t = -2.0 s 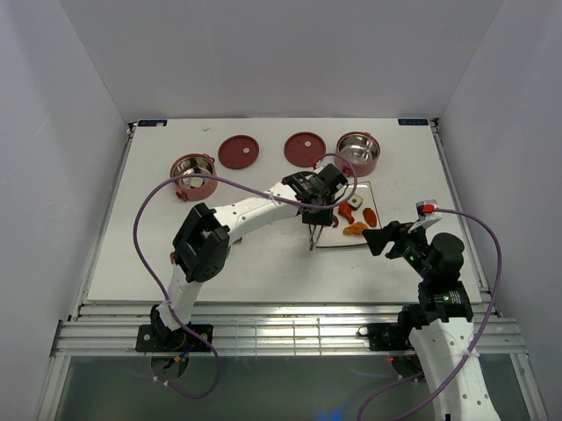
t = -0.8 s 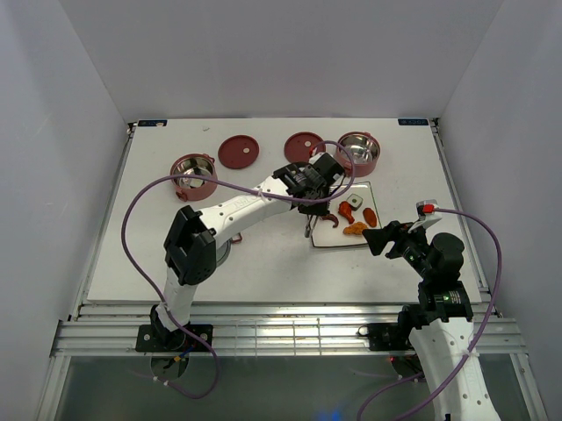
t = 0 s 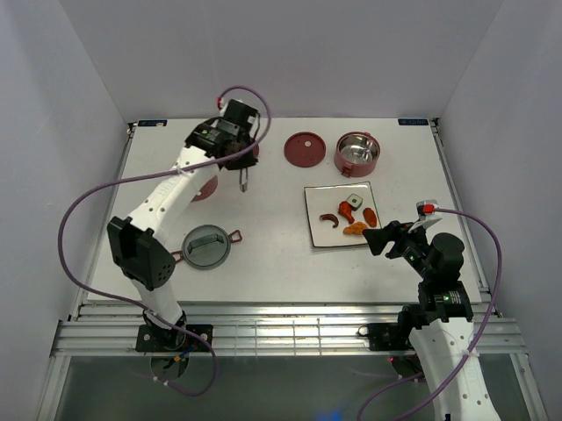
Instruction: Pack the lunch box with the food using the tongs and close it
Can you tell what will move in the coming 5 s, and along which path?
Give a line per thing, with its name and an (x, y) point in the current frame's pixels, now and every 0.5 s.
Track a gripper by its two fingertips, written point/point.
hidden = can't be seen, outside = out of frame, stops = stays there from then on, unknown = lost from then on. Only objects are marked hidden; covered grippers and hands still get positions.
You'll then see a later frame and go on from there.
metal tongs: (244, 163) (189, 173) (194, 180) (196, 173) (234, 171) (291, 196) (321, 212) (323, 220) stops
robot's left gripper: (244, 165)/(251, 163) (185, 181)/(192, 178) (191, 185)/(197, 182) (191, 187)/(203, 183) (222, 176)/(235, 174) (296, 195)/(308, 198) (311, 214)/(325, 219) (313, 221)/(328, 225) (316, 223)/(329, 227) stops

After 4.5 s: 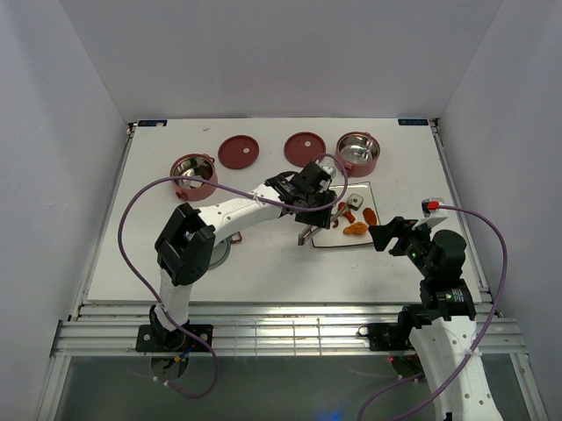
metal tongs: (324, 222) (324, 219) (324, 215) (319, 208) (306, 198) (239, 159) (211, 160) (194, 172) (187, 176) (186, 172) (237, 178)
red chicken drumstick: (346, 211) (345, 210) (344, 208) (337, 202) (323, 191) (253, 146) (225, 148) (208, 164) (201, 172) stops
robot's left gripper: (315, 223)/(329, 226) (318, 223)/(331, 226) (320, 222)/(329, 224) (314, 212)/(322, 213) (312, 206)/(320, 207) (263, 167)/(271, 166) (178, 179)/(186, 175) (183, 184)/(190, 181) (187, 182)/(195, 179) (182, 177)/(195, 171) (216, 169)/(231, 167)

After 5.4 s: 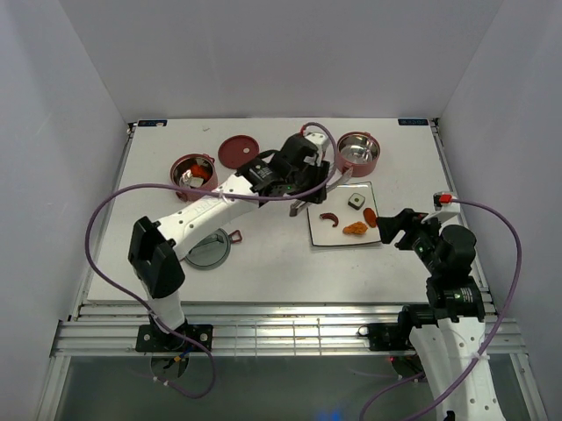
metal tongs: (320, 190) (349, 214) (358, 226) (357, 229) stops
robot's left gripper: (311, 192)/(325, 196) (342, 217)/(357, 223) (350, 231)/(364, 237) (350, 231)/(363, 238) (351, 230)/(365, 236) (346, 231)/(361, 237) (348, 232)/(363, 237) (346, 234)/(361, 239) (349, 234)/(361, 237) stops
robot's right gripper: (378, 218)/(398, 219) (394, 213)/(416, 215) (396, 216)/(419, 218) (396, 216)/(420, 219) (397, 217)/(421, 219) (397, 219)/(421, 221) stops

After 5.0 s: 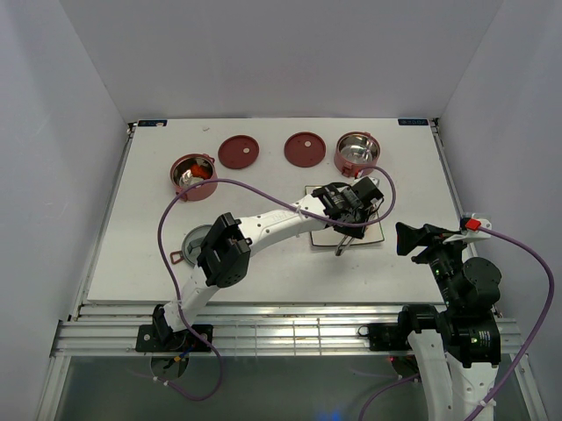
metal tongs: (355, 231) (355, 228) (349, 203) (263, 179) (197, 166) (198, 177) (197, 179) (210, 174) (296, 196) (328, 210) (338, 210)
robot's left gripper: (351, 232)/(359, 235) (350, 230)/(359, 233) (347, 206)/(356, 209) (233, 152)/(242, 151) (189, 172)/(198, 169) (189, 191)/(197, 188) (188, 191)/(200, 187) (194, 179)/(207, 175) (287, 195)/(300, 198) (319, 211)/(333, 217) (328, 209)/(343, 217)
robot's right gripper: (399, 222)/(424, 223) (399, 222)/(424, 223) (398, 222)/(423, 223) (390, 226)/(414, 225) (386, 227)/(409, 225) stops

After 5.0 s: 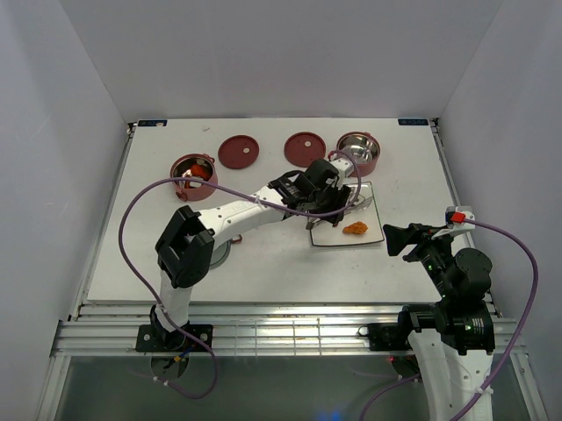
metal tongs: (338, 210) (339, 211) (338, 212) (339, 207) (344, 164) (322, 149) (333, 164) (333, 166) (334, 169) (341, 174) (322, 217)
sushi roll with green centre: (357, 201) (357, 201) (356, 201) (358, 190) (361, 146) (336, 129) (350, 149) (350, 151) (351, 154) hidden (352, 155)
robot's left gripper: (328, 210)/(343, 218) (329, 210)/(344, 218) (327, 210)/(342, 218) (329, 214)/(339, 220) (341, 159)/(352, 164) (315, 147)/(325, 150) (328, 168)/(337, 172) (330, 166)/(340, 171) (329, 168)/(340, 173) (335, 173)/(347, 180) (311, 220)/(321, 229)

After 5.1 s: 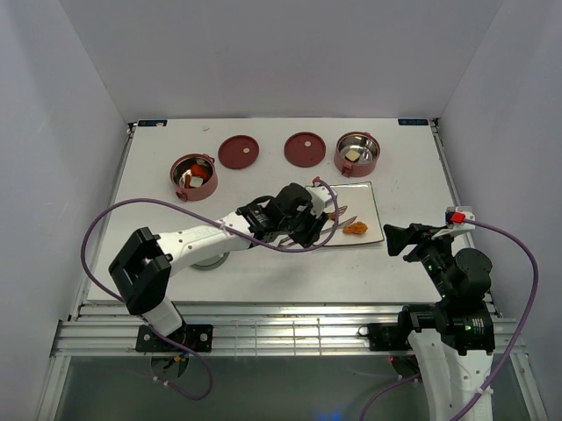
metal tongs: (317, 229) (320, 235) (322, 238) (326, 234) (334, 217) (355, 162) (343, 165) (342, 167) (341, 171) (342, 169) (346, 164)
orange fried chicken piece: (356, 228) (356, 228) (357, 228) (358, 225) (364, 205) (382, 140) (366, 144) (366, 147) (365, 153) stops
robot's left gripper: (310, 228)/(319, 238) (314, 235)/(323, 245) (316, 239)/(326, 249) (323, 235)/(331, 244) (327, 217)/(336, 225) (351, 162)/(360, 169) (335, 162)/(344, 168) (338, 171)/(346, 176) (338, 170)/(348, 176) (336, 171)/(347, 178) (338, 161)/(350, 170)

